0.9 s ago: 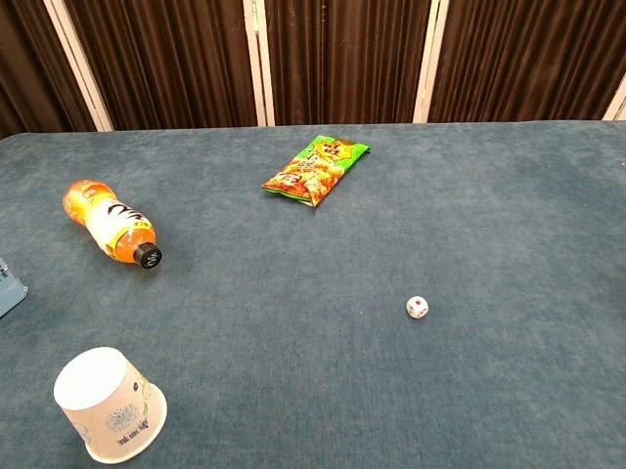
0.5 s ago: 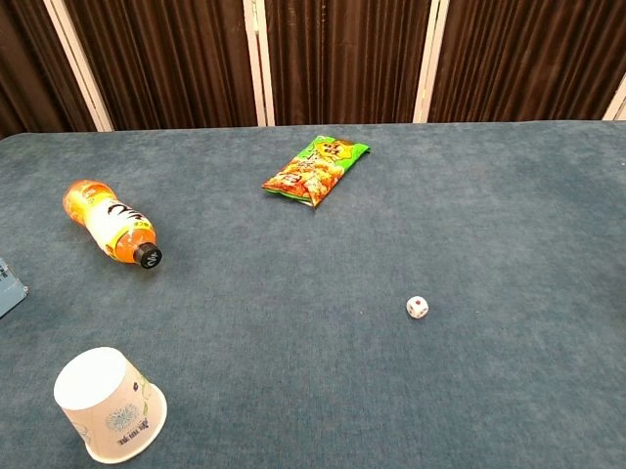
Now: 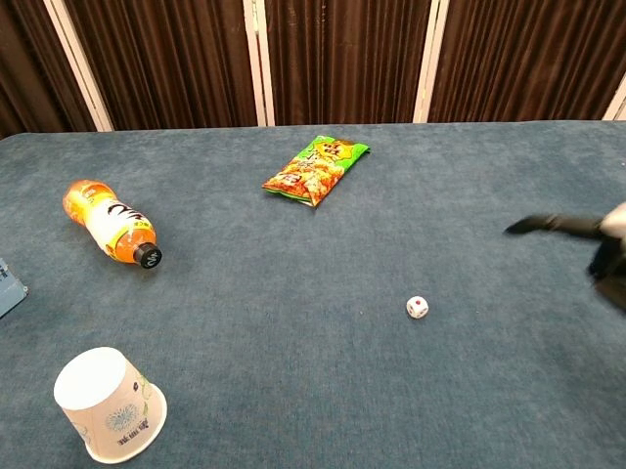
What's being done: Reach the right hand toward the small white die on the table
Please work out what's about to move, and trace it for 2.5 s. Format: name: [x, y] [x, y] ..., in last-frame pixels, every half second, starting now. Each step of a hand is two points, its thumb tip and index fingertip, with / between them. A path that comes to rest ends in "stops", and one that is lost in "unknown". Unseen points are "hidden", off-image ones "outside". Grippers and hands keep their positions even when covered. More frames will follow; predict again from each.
small white die: [418, 307] [418, 307] [418, 307] [418, 306] [429, 302] [429, 302]
silver and black robot hand: [598, 284]/[506, 232] [518, 325]/[438, 284] [493, 332]/[417, 293] [495, 339]/[419, 298] [518, 324]/[445, 285] [542, 276]/[467, 232]

